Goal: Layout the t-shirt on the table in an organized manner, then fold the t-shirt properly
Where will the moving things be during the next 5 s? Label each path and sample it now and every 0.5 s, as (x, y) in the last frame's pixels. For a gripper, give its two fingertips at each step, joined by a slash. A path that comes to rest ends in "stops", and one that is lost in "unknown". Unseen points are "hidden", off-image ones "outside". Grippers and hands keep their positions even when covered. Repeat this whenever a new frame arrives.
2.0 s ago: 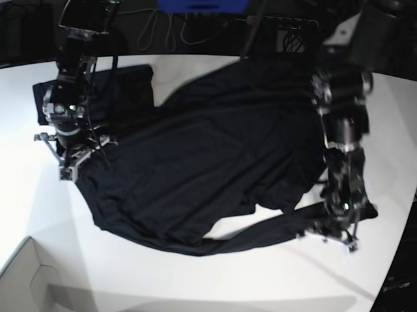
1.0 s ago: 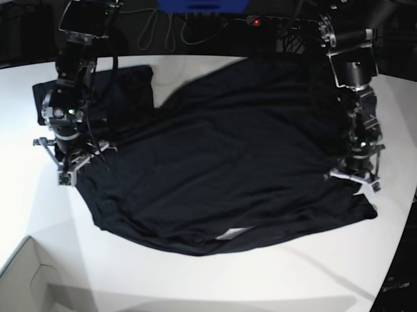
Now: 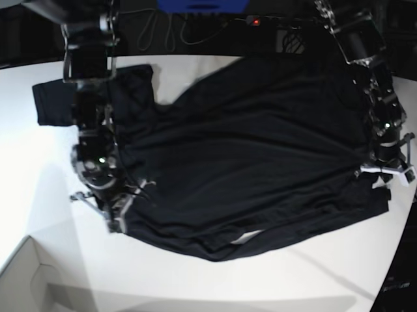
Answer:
black long-sleeved t-shirt: (218, 152) (216, 153) (214, 154) (214, 155) (213, 156) (212, 161) (212, 163) (212, 164) (218, 166) (219, 168) (220, 170)
robot's left gripper: (383, 180)/(383, 180) (363, 125)/(363, 126) (351, 130)/(351, 130) (321, 131)/(321, 131) (332, 135)/(332, 135) (354, 174)/(354, 174) (355, 204)/(355, 204) (366, 190)/(366, 190) (385, 172)/(385, 172) (397, 168)/(397, 168) (407, 151)/(407, 151)
robot's right gripper: (123, 210)/(122, 210) (165, 211)/(164, 212) (123, 223)/(122, 223) (101, 245)/(100, 245) (98, 212)/(97, 212) (93, 165)/(92, 166) (52, 136)/(51, 136) (63, 98)/(62, 98) (142, 74)/(141, 74) (219, 63)/(219, 64) (227, 91)/(226, 92)

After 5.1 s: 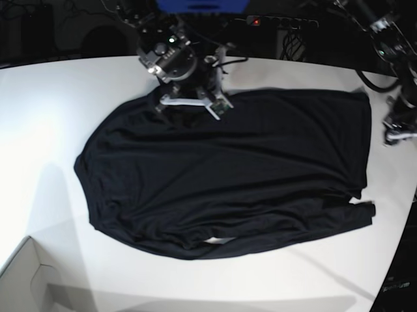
robot's left gripper: (390, 144)/(390, 144) (255, 111)/(255, 111) (170, 60)/(170, 60) (178, 66)/(178, 66) (189, 78)/(189, 78) (240, 106)/(240, 105) (248, 135)/(248, 135) (200, 62)/(200, 61) (213, 76)/(213, 75) (286, 124)/(286, 123) (276, 148)/(276, 148)
robot's right gripper: (214, 93)/(213, 94) (117, 131)/(116, 131) (88, 139)/(87, 140) (88, 139)/(87, 139) (89, 134)/(88, 134) (88, 136)/(87, 136) (88, 134)/(87, 135) (82, 139)/(81, 139) (83, 137)/(82, 138) (83, 139)/(82, 139) (84, 134)/(83, 135)

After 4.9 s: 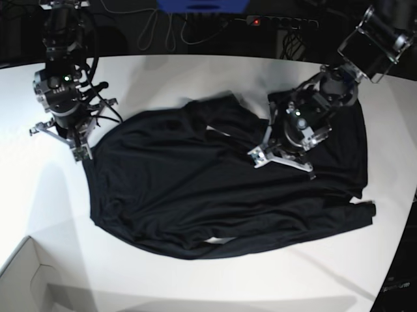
black long-sleeved t-shirt: (223, 175) (223, 175) (223, 175) (223, 175) (221, 170) (218, 164) (218, 164) (224, 160) stops
robot's left gripper: (281, 148)/(281, 147) (259, 139)/(259, 139) (305, 106)/(305, 106) (314, 108)/(314, 108) (332, 92)/(332, 92) (322, 102)/(322, 102) (342, 105)/(342, 105) (358, 101)/(358, 101) (363, 131)/(362, 131) (330, 194)/(330, 194) (320, 193)/(320, 193)
robot's right gripper: (83, 136)/(82, 136) (84, 137)/(83, 137) (104, 141)/(103, 141) (150, 123)/(149, 124) (105, 119)/(104, 119) (93, 130)/(92, 130) (99, 127)/(98, 128) (99, 135)/(98, 135) (96, 163)/(95, 163) (130, 201)/(129, 201) (137, 216)/(137, 217)

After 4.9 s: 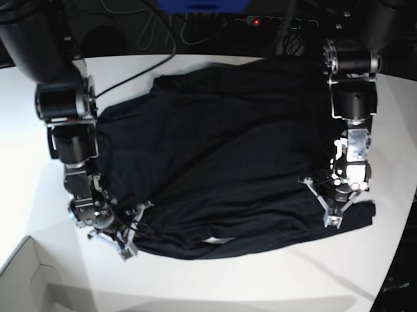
black long-sleeved t-shirt: (227, 158) (216, 162) (212, 163) (208, 164) (204, 165) stops
robot's left gripper: (321, 193)/(320, 193) (324, 207)/(323, 207) (322, 212)/(322, 212) (340, 156)/(339, 156) (345, 126)/(331, 125) (336, 130)/(323, 132) (338, 136)/(326, 138) stops
robot's right gripper: (138, 228)/(138, 228) (91, 217)/(90, 217) (76, 231)/(75, 231) (83, 178)/(82, 178) (104, 123)/(91, 129) (97, 102)/(77, 109) (103, 110)/(83, 116) (96, 112)/(95, 113) (78, 111)/(77, 111) (105, 119)/(104, 120) (114, 132)/(113, 132)

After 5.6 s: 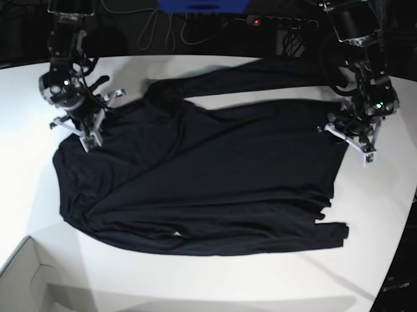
robot's left gripper: (343, 139)/(330, 140) (351, 145)/(337, 145) (345, 75)/(327, 72) (335, 61)/(317, 60) (338, 67)/(309, 68) (336, 62)/(306, 65) (327, 65)/(306, 68) (320, 64)/(310, 65) (319, 68)/(319, 68) (366, 87)/(366, 87) (356, 66)/(341, 72)
robot's right gripper: (101, 121)/(100, 121) (91, 113)/(91, 114) (92, 114)/(91, 115) (97, 105)/(96, 105) (99, 103)/(98, 103) (99, 103)/(98, 104) (99, 104)/(98, 104) (99, 104)/(98, 104) (99, 103)/(98, 103) stops

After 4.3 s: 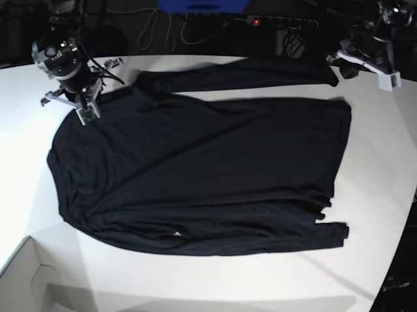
robot's left gripper: (344, 76)/(344, 76) (350, 76)/(348, 77) (339, 64)/(324, 69) (325, 63)/(309, 67) (324, 64)/(308, 69) (322, 65)/(306, 71) (326, 66)/(316, 69) (321, 66)/(320, 66) (320, 76)/(319, 76) (352, 85)/(352, 86) (361, 87)/(361, 87)
robot's right gripper: (99, 103)/(98, 103) (99, 102)/(98, 102) (100, 100)/(99, 100) (102, 99)/(101, 99) (102, 99)/(101, 100) (101, 100)/(100, 101) (101, 101)/(100, 101) (101, 100)/(100, 101) (101, 100)/(100, 100) (101, 98)/(101, 98) (125, 83)/(124, 84)

